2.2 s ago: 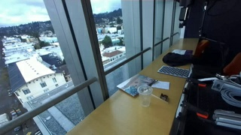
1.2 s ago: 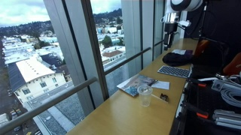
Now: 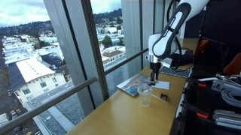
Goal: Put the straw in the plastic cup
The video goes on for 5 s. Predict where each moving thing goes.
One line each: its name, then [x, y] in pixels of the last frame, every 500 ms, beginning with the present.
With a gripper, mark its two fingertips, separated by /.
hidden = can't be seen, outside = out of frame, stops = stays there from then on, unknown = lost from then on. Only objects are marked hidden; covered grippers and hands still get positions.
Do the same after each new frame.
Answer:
white straw: [159, 98] [159, 98] [159, 97] [159, 97] [159, 94] [158, 88] [163, 74] [166, 59] [163, 58] [164, 65] [162, 68]
small dark staple remover: [164, 97] [164, 97] [165, 96] [166, 96] [167, 94] [169, 93] stops
gripper: [156, 80]/[154, 85] [156, 86]/[153, 92] [157, 93]/[155, 99] [156, 95]/[155, 97] [155, 95]/[155, 95] [153, 89]/[152, 89] [162, 75]/[162, 75] [165, 57]/[165, 57] [161, 59]/[161, 59] [163, 68]/[163, 68] [161, 69]/[161, 69]

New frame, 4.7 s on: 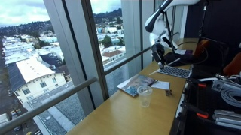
white straw: [164, 67] [160, 69] [157, 72] [155, 77] [154, 79] [153, 78] [153, 78] [153, 79] stops
gripper: [163, 69]/[163, 69] [160, 70]/[159, 70] [155, 75]/[155, 75] [153, 80]/[153, 80] [154, 81]/[153, 81] [153, 80]/[153, 80] [153, 79]/[153, 79] [153, 81]/[153, 81] [154, 79]/[154, 79] [154, 78]/[154, 78] [156, 80]/[155, 80]

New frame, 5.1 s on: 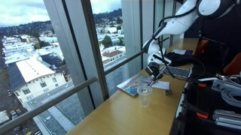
white straw: [155, 79] [155, 79] [155, 79] [154, 79] [154, 80] [154, 80] [155, 80] [154, 82] [151, 85] [148, 90] [147, 90]
gripper: [156, 81]/[156, 81] [156, 81]/[156, 81] [156, 79]/[155, 79] [155, 79]/[155, 79] [155, 82]/[154, 82] [156, 81]/[156, 81] [157, 81]/[157, 81] [156, 81]/[155, 81] [157, 82]/[151, 79] [159, 79]/[148, 73] [164, 63]/[153, 59]

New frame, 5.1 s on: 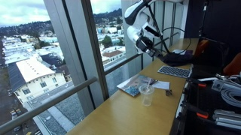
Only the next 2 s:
gripper: [165, 60]/[154, 56] [175, 45]/[172, 44] [185, 54]/[190, 60] [194, 53]/[197, 65] [183, 50]/[184, 63]

